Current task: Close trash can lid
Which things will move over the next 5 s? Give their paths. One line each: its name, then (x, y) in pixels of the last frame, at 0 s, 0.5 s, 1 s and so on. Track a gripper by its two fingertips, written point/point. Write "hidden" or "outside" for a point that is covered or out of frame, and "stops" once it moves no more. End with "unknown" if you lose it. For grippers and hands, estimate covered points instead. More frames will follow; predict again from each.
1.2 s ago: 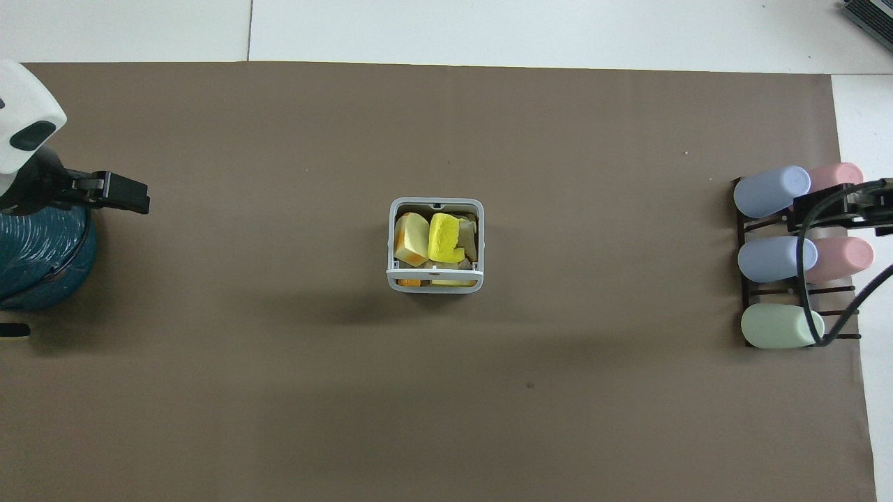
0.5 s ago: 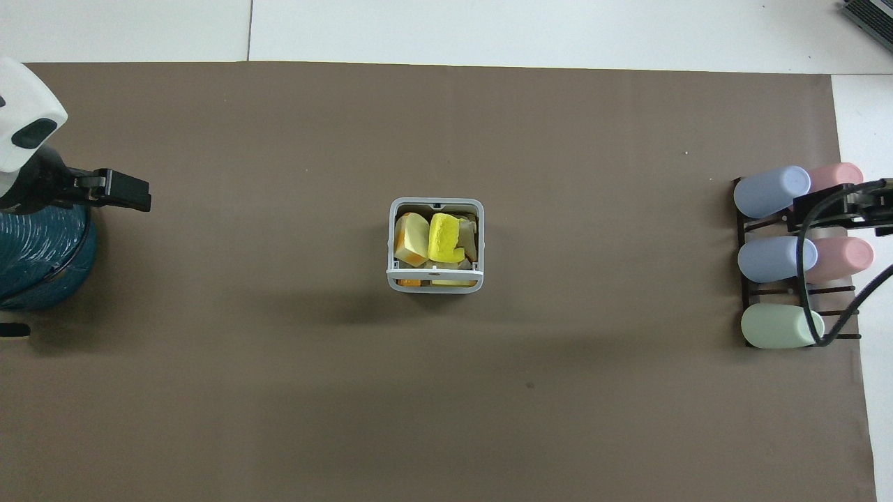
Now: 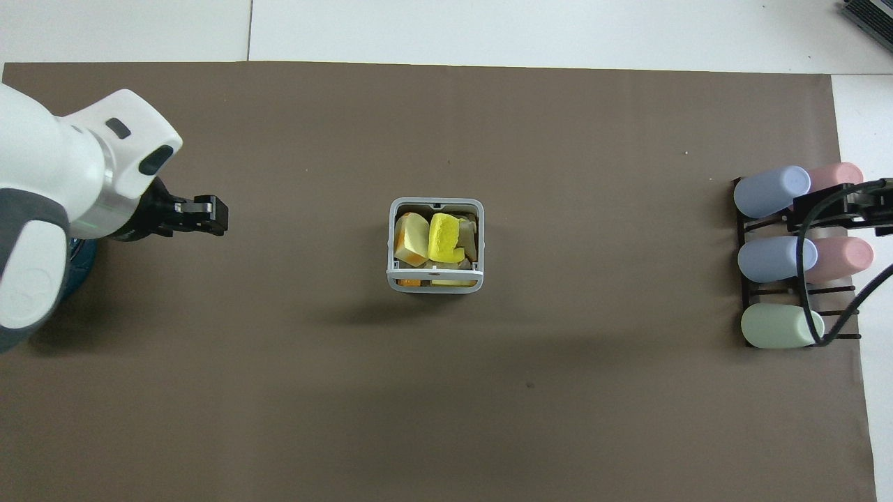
white trash can lid: (435, 276) (435, 276) (435, 276) (435, 274) (435, 271) (435, 248) stops
robot's left gripper: (240, 240)/(206, 241) (324, 293)/(323, 293) (409, 332)/(408, 332) (443, 303)/(443, 303) (437, 246)/(436, 246) (435, 219)/(435, 219) (439, 213)/(438, 213) (436, 210)/(436, 210) (435, 208)/(434, 208) (351, 168)/(351, 168) (226, 170)/(223, 171)

